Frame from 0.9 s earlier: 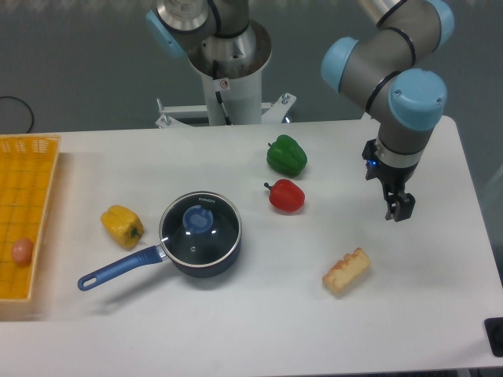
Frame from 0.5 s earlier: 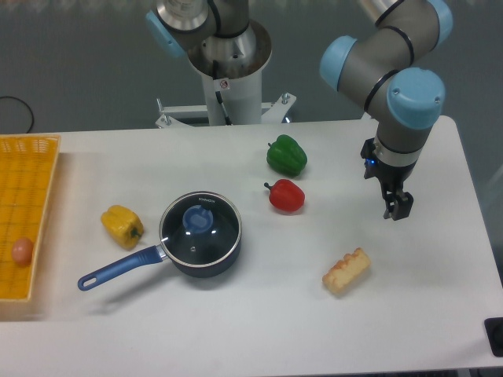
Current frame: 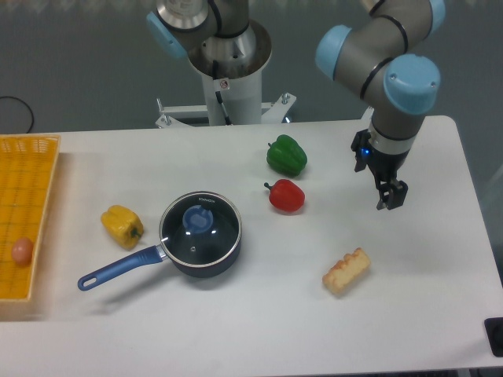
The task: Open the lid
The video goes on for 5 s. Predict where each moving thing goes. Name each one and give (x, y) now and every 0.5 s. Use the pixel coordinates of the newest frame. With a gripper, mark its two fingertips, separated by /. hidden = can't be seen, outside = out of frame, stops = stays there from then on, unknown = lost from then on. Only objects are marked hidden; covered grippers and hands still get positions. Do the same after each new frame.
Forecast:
gripper: (382, 207)/(362, 172) (376, 198)/(343, 170) (338, 216)/(301, 191) (294, 220)/(260, 194) (245, 225)/(219, 194) (215, 233)/(195, 200) (214, 238)/(195, 204) (212, 240)/(194, 206) (211, 242)/(193, 207) (209, 241)/(194, 211) (208, 240)/(195, 214)

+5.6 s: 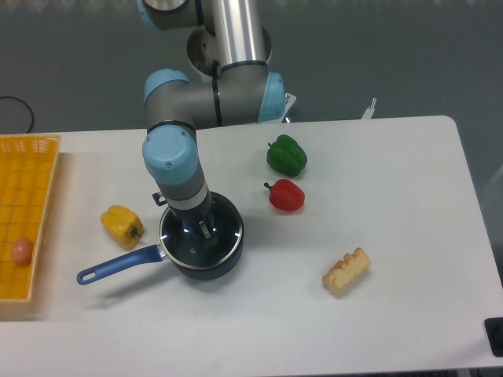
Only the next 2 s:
glass lid with blue knob: (201, 229) (206, 229) (219, 227) (264, 216) (310, 204)
gripper: (208, 239)/(195, 215) (208, 238)/(196, 214) (221, 237)/(209, 213) (260, 229)/(246, 205) (320, 212)/(306, 188)

